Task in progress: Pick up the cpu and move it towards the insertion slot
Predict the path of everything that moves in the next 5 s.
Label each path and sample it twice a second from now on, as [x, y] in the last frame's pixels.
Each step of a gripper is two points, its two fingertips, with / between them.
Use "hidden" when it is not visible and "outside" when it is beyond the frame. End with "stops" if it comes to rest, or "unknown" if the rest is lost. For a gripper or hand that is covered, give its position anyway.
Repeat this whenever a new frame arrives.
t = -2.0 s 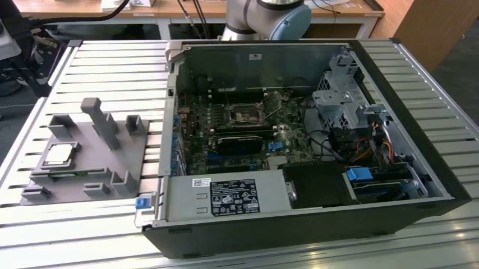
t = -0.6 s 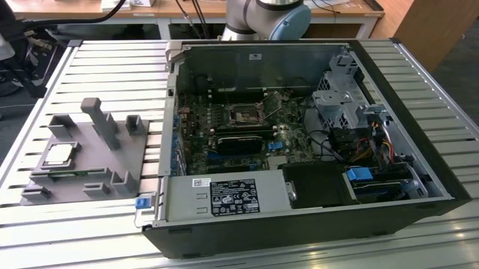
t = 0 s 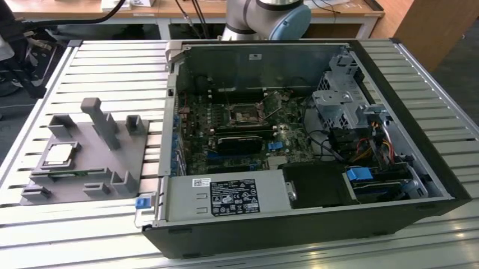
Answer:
gripper: [39, 94]/[39, 94] [38, 95]/[38, 95] [37, 96]/[36, 96] [37, 97]/[36, 97] [37, 98]/[37, 98] [41, 100]/[36, 100] [48, 101]/[30, 102] [53, 102]/[24, 104] [56, 104]/[21, 106] [57, 105]/[21, 107] [59, 106]/[18, 108]

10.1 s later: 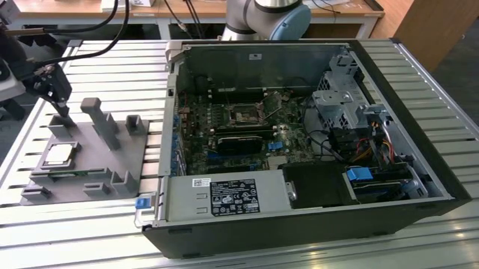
gripper: [63, 114]/[23, 116] [62, 115]/[22, 117] [63, 118]/[23, 120] [65, 121]/[26, 123] [67, 124]/[29, 125] [68, 126]/[31, 127] [69, 127]/[31, 128] [69, 129]/[32, 130] [70, 130]/[33, 130] stops

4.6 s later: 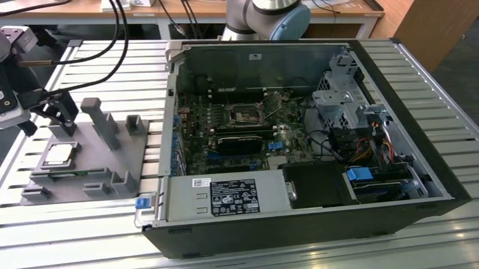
gripper: [70, 132]/[34, 132] [69, 133]/[33, 133] [69, 135]/[34, 135] [69, 138]/[34, 137] [69, 139]/[34, 140] [69, 140]/[34, 140] [70, 140]/[35, 141] stops

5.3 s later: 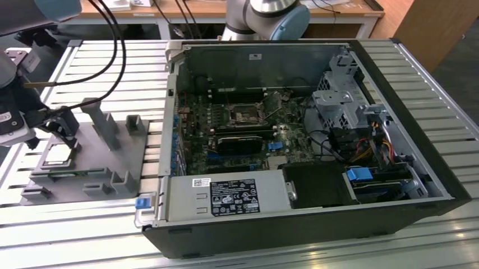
gripper: [71, 145]/[37, 145] [71, 146]/[37, 147] [71, 148]/[37, 149] [72, 150]/[38, 151] [72, 151]/[39, 152] [73, 152]/[40, 153] [72, 153]/[43, 154] [71, 154]/[44, 154] [71, 154]/[45, 155] stops

